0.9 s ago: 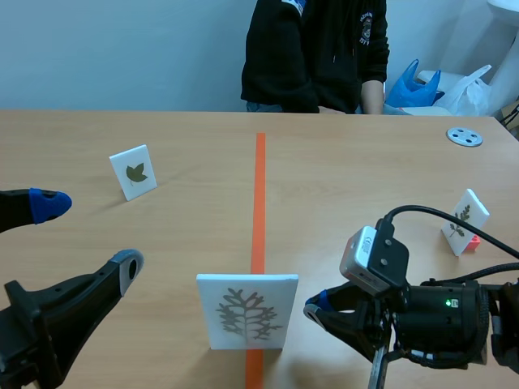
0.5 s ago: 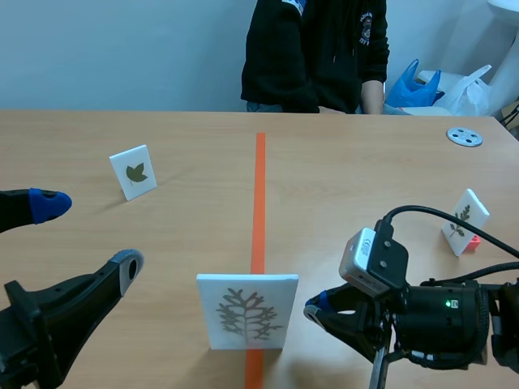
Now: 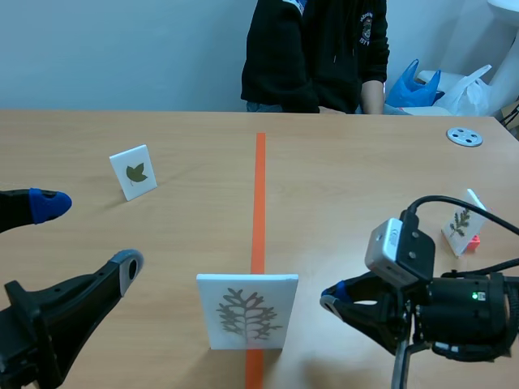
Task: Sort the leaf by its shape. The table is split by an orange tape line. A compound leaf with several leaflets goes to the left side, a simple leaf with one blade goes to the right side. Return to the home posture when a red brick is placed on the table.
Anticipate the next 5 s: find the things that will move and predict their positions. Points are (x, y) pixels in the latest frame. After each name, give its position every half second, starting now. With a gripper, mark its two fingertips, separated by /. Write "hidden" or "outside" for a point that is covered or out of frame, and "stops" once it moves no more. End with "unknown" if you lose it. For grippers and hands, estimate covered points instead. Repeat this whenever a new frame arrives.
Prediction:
large white tile with branching leaf picture: (247, 311) (247, 311) (247, 311) (247, 311) (247, 311) (247, 311) (247, 311) (247, 312) (256, 284) (325, 215) (384, 182)
robot's right gripper: (326, 298)/(326, 298) (387, 246)/(387, 246) (500, 225)/(500, 224) (482, 243)/outside (366, 296)/(406, 239) (289, 337)/(325, 270) (228, 366)/(266, 291) (239, 342)/(252, 315) (243, 326)/(245, 322) (311, 223)/(314, 221) (403, 174)/(406, 173)

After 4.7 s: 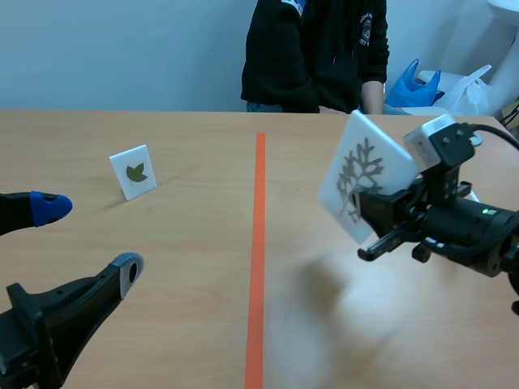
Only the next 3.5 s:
large white tile with branching leaf picture: (368, 177) (395, 186) (422, 194) (426, 198) stops
robot's right gripper: (355, 195)/(358, 193) (407, 179)/(410, 179) (419, 205)/(422, 206) (409, 206)/(436, 209) (395, 179)/(451, 182) (427, 125)/(501, 120) (393, 271)/(466, 244) (358, 257)/(436, 223)

